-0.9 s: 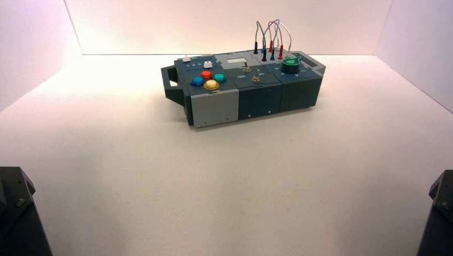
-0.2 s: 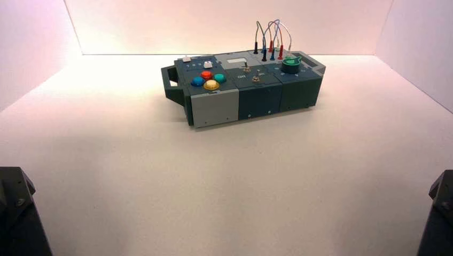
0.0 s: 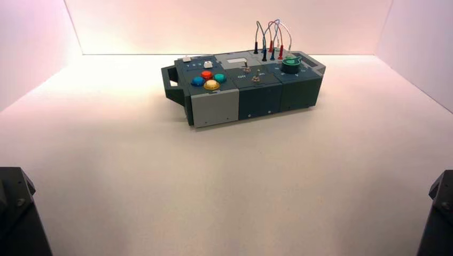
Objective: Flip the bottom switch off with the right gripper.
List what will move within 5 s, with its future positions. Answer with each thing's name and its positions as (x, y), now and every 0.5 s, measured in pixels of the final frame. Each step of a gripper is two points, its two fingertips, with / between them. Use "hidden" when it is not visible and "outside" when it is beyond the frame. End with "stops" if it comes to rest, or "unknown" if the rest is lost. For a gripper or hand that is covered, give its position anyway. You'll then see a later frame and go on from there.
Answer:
left gripper: outside (137, 8)/(140, 7) (175, 54)/(178, 52) (187, 61)/(189, 59) (198, 68)/(201, 66) (190, 65)/(193, 64) stops
right gripper: outside outside outside outside (269, 42)/(272, 43) (276, 55)/(279, 56) (268, 65)/(271, 65) (262, 69)/(265, 70) (257, 69)/(260, 70) (258, 74)/(260, 75) (256, 76)/(259, 76)

